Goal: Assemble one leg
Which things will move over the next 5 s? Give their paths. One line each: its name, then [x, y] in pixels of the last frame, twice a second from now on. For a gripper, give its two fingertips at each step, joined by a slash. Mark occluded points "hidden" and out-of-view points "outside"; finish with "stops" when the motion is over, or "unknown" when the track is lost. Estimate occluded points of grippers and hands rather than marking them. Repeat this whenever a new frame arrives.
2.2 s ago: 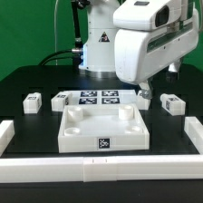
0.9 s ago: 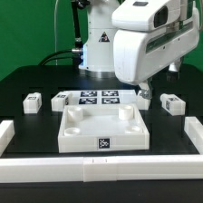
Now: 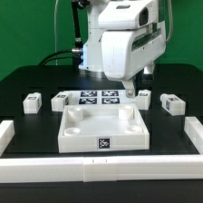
white square tabletop: [103, 128] [103, 128] [103, 128] [103, 128] [102, 128] [101, 129] [101, 129] [113, 132] [130, 138] [138, 140] [144, 141]
gripper: [134, 95]/[147, 84] [120, 102]/[123, 92] [116, 105]/[117, 95] [106, 114]/[105, 103] [108, 119]/[106, 108] [107, 116]/[106, 112] [107, 114]/[106, 113] [114, 116]/[114, 115] [132, 122]/[132, 121] [145, 124]/[145, 123] [149, 125]/[148, 124]

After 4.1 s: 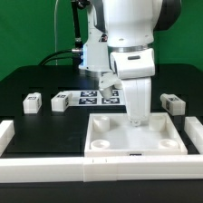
white square tabletop: [134, 139] [139, 140] [145, 141] [151, 142] stops
gripper: [135, 123]/[135, 122] [145, 124]/[145, 123] [149, 125]/[148, 124] [149, 129]/[146, 120] [150, 132]/[145, 118] [152, 116]/[150, 105] [151, 110]/[152, 99] [148, 107]/[168, 98] [162, 103]/[189, 97] [162, 102]/[189, 96] [163, 99]/[188, 93]

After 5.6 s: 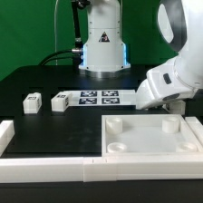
white table leg with tags: [173, 104] [173, 104] [173, 102] [169, 92] [171, 95] [158, 86] [157, 85] [162, 79] [168, 78] [174, 86] [181, 93]
gripper: [161, 106]/[186, 99] [168, 104]/[179, 101] [168, 104]/[179, 101] [165, 92]/[176, 89] [165, 95]/[177, 92] [151, 85]/[164, 83] [151, 83]/[164, 81] [158, 75]/[172, 73] [159, 70]/[174, 68] [155, 75]/[170, 74] [173, 90]/[189, 88]

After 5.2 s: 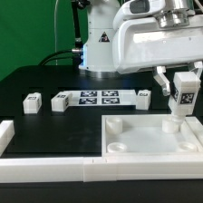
white square tabletop: [151, 142] [151, 142] [151, 142] [150, 142] [149, 141] [144, 140] stops
white table leg with tags: [183, 96] [181, 103] [191, 110] [190, 120] [190, 126] [184, 127] stops
gripper: [175, 93]/[191, 91] [172, 98]/[188, 97] [182, 107]/[197, 105] [182, 115]/[197, 113] [180, 123]/[196, 121] [174, 124]/[190, 122] [164, 126]/[199, 121] [168, 118]/outside [176, 119]/outside [159, 115]/[196, 105] [163, 111]/[201, 105]

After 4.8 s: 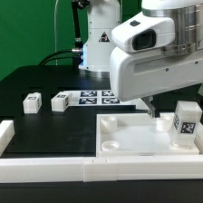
white square tabletop: [144, 140] [144, 140] [144, 140] [144, 140] [147, 140] [154, 138] stops
white table leg with tags: [185, 126] [185, 126] [185, 126] [182, 126] [185, 125] [190, 124] stops
gripper: [159, 115]/[196, 106] [169, 110]/outside [164, 115]/outside [174, 115]/[193, 113] [176, 114]/[195, 114] [184, 111]/[199, 116] [180, 108]/outside [177, 111]/outside [174, 117]/outside [179, 118]/outside [183, 116]/[200, 113]

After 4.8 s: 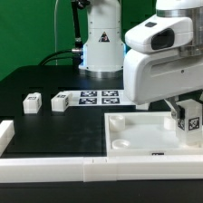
gripper: [183, 117]/[199, 112] [182, 115]/[201, 116] [184, 113]/[199, 119] [178, 112]/outside [174, 116]/outside [174, 120]/outside [183, 118]/[201, 115] [183, 116]/[201, 116] [185, 115]/[200, 120] [186, 114]/[201, 122] [176, 116]/outside

